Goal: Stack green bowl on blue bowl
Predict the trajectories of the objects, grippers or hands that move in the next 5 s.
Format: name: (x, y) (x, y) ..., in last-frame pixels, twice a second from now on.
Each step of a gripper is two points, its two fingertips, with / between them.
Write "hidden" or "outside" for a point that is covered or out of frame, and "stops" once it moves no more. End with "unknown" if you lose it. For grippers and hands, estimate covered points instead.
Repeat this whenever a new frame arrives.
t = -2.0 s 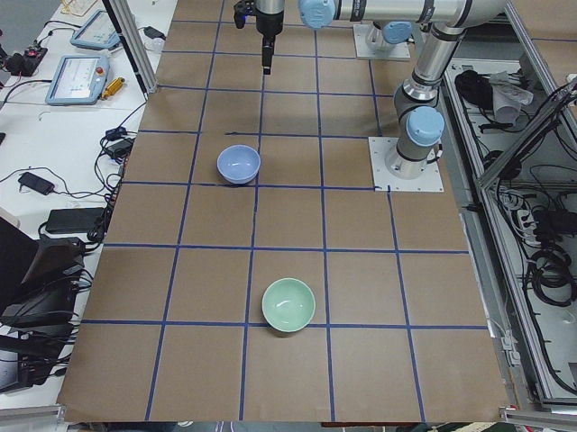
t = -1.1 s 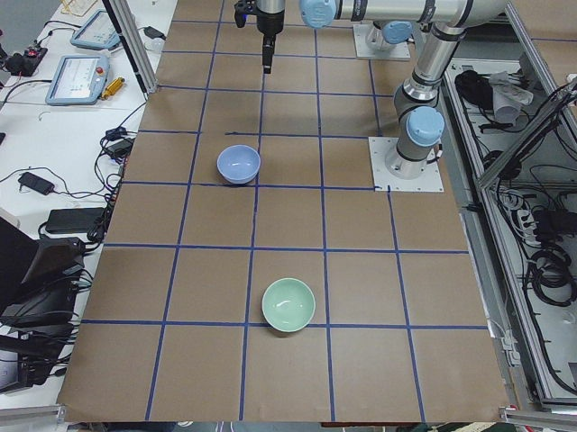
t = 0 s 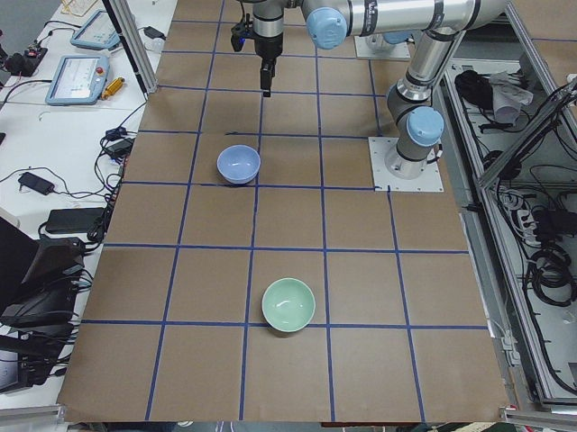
robot's left gripper: (267, 96)/(271, 77) (273, 138)/(281, 117) (298, 195)/(312, 171) (319, 248)/(340, 227) (323, 282)/(350, 267) (318, 296)/(347, 287) (314, 304)/(342, 296) (306, 304)/(335, 298) (302, 301)/(330, 296) (300, 306)/(328, 302) (302, 307)/(325, 304)

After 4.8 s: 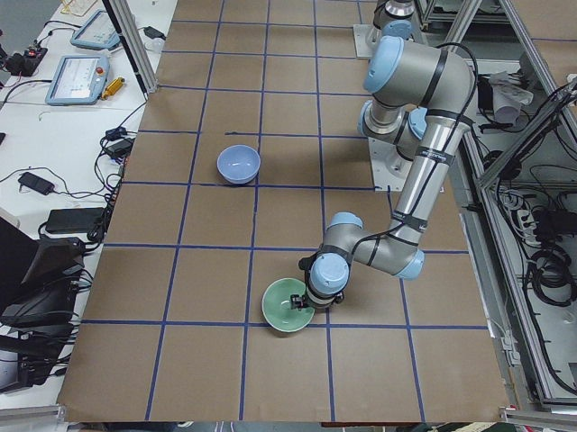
green bowl: (288, 305) (289, 306) (290, 307) (289, 306) (286, 304) (277, 293) (258, 272) (237, 221) (217, 164) (227, 150) (234, 142)
robot's left gripper: (300, 307)/(327, 304) (308, 307)/(318, 306) (312, 306)/(314, 306) (312, 306)/(314, 306) (311, 305)/(313, 305) (304, 295)/(305, 295) (279, 268)/(281, 268) (250, 213)/(252, 213) (244, 163)/(245, 163) (255, 144)/(256, 144) (255, 149)/(256, 150)

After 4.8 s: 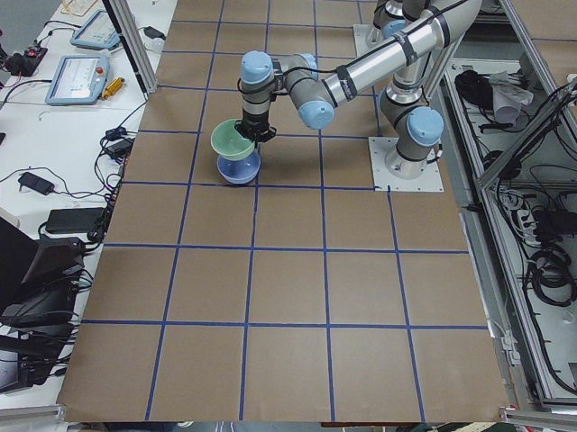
green bowl: (234, 140) (234, 146) (235, 151) (236, 155) (238, 159) stops
robot's left gripper: (255, 147)/(256, 147) (254, 153)/(256, 153) (256, 158)/(257, 158) (258, 160)/(259, 160) (255, 160)/(264, 162) (245, 153)/(269, 157) (253, 130)/(278, 126) (254, 103)/(275, 91) (257, 97)/(270, 79) (263, 89)/(270, 70) (265, 77)/(268, 58)

